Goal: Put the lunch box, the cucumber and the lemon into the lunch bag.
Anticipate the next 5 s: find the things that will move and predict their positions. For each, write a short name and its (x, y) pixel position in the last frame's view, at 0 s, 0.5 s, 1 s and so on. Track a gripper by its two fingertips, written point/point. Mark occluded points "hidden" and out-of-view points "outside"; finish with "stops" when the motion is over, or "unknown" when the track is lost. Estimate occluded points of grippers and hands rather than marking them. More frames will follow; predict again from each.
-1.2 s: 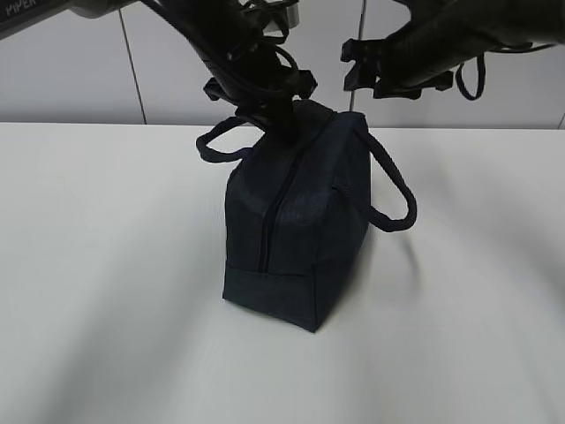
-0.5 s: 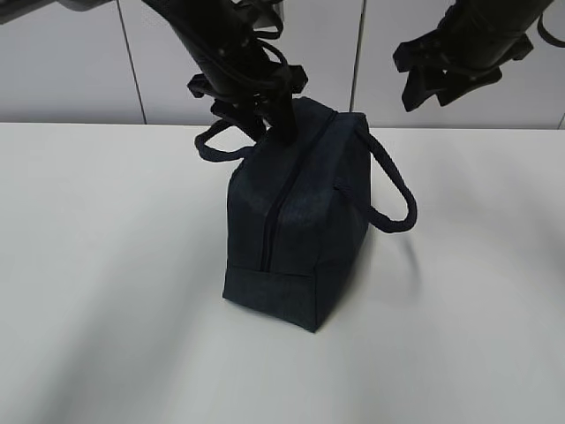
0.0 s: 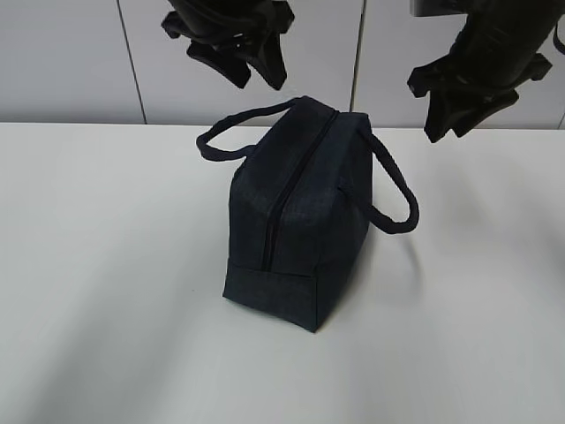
robot's left gripper: (253, 80)/(282, 80) (197, 72)/(228, 77) (119, 45)/(153, 53) (42, 44)/(75, 51) outside outside outside stops
robot's right gripper: (434, 135)/(455, 131) (448, 102)/(471, 98) (507, 38)/(533, 34) outside outside stops

